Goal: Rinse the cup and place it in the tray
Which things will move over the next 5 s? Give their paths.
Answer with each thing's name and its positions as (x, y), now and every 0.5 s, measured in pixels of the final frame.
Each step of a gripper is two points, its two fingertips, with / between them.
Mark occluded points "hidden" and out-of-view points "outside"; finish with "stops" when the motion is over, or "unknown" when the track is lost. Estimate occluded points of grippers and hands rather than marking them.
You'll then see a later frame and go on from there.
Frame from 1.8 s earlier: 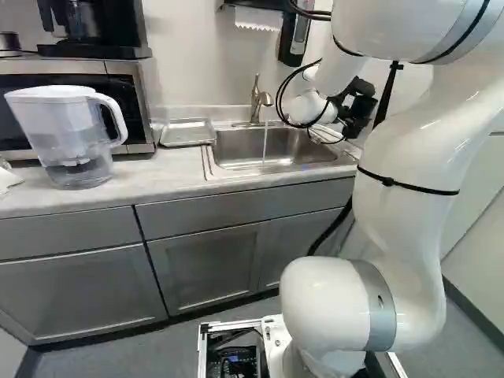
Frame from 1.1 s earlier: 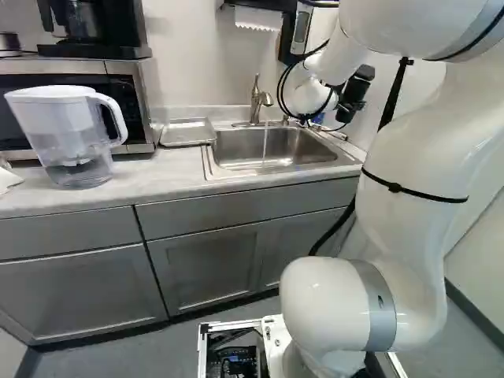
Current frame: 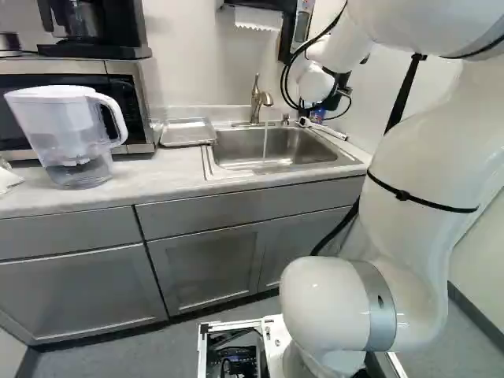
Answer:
black cup: (334, 90) (330, 91) (327, 92) (325, 95) (323, 98) (321, 100) (319, 102) stops
robot gripper: (323, 87)/(346, 92) (319, 89)/(343, 92) (315, 91)/(340, 93) (313, 93)/(337, 96) (311, 96)/(335, 99) (309, 99)/(333, 101) (308, 100)/(331, 103) stops

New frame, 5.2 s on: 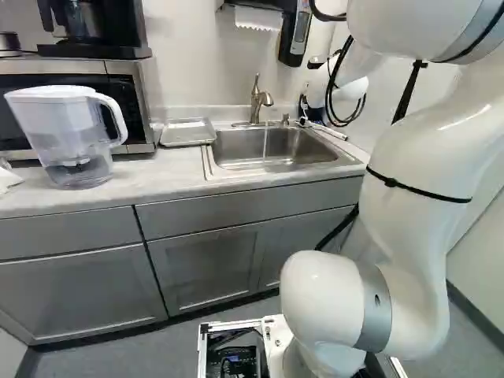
black cup: (316, 103) (310, 108) (304, 114) (297, 122) (289, 129) (280, 132) (273, 132) stops
robot gripper: (305, 102)/(328, 104) (299, 107)/(322, 109) (293, 113)/(315, 115) (286, 121)/(309, 122) (278, 128)/(301, 129) (269, 131)/(292, 132) (262, 130)/(285, 131) stops

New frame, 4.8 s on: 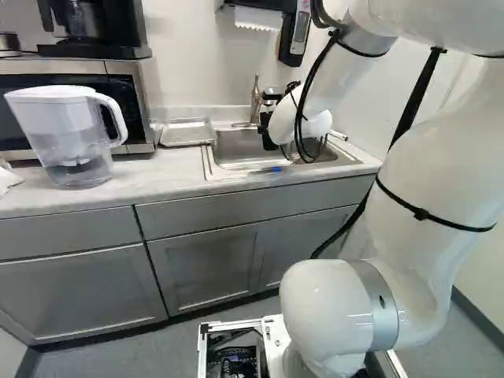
black cup: (270, 131) (270, 131) (270, 131) (269, 131) (268, 131) (268, 130) (267, 130) (267, 130) (266, 130) (259, 131) (250, 129)
robot gripper: (260, 129)/(282, 130) (260, 129)/(282, 130) (259, 129)/(282, 130) (259, 129)/(281, 130) (258, 129)/(280, 130) (257, 128)/(280, 129) (257, 128)/(279, 129) (257, 128)/(279, 129) (256, 129)/(278, 129) (249, 129)/(271, 130) (240, 128)/(262, 129)

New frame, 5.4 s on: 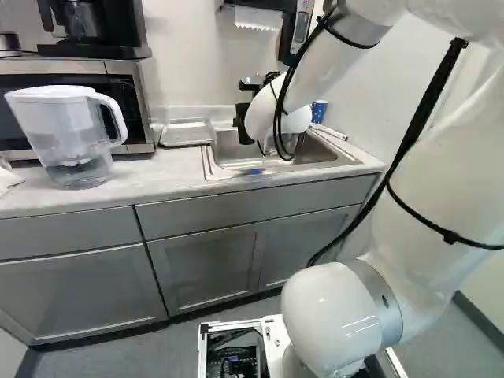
black cup: (247, 124) (245, 115) (244, 105) (243, 102) stops
robot gripper: (235, 122)/(258, 123) (234, 113)/(257, 113) (233, 104)/(255, 104) (232, 100)/(255, 100) (232, 97)/(255, 103) (235, 93)/(254, 107) (238, 89)/(250, 110) (241, 87)/(248, 111) (243, 86)/(246, 111) (245, 86)/(244, 111) (248, 87)/(241, 111)

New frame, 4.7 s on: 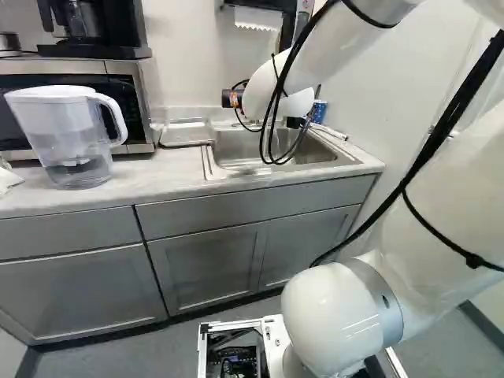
robot gripper: (246, 86)/(243, 111) (249, 87)/(239, 111) (249, 88)/(238, 111) (250, 88)/(238, 110) (249, 88)/(238, 110) (249, 88)/(239, 111) (248, 87)/(240, 111) (246, 85)/(243, 111) (245, 85)/(247, 110) (244, 85)/(250, 109) (242, 87)/(252, 108)

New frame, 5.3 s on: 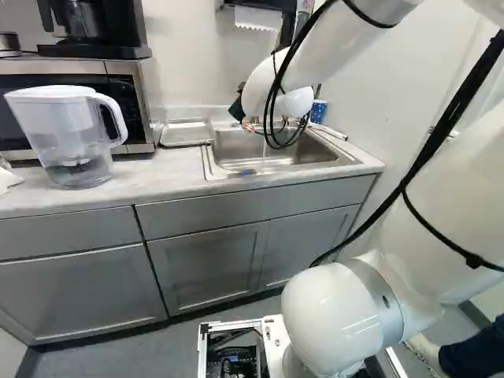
black cup: (247, 99) (247, 100) (249, 100) (250, 100) (242, 99) (229, 98) (216, 97) (204, 99) (197, 103) (195, 108) (194, 111)
robot gripper: (240, 88)/(254, 108) (239, 91)/(257, 106) (238, 95)/(260, 103) (238, 98)/(261, 100) (230, 96)/(254, 98) (217, 95)/(241, 97) (204, 94)/(228, 96) (192, 97)/(216, 98) (186, 101)/(209, 102) (183, 106)/(207, 107) (182, 109)/(206, 110)

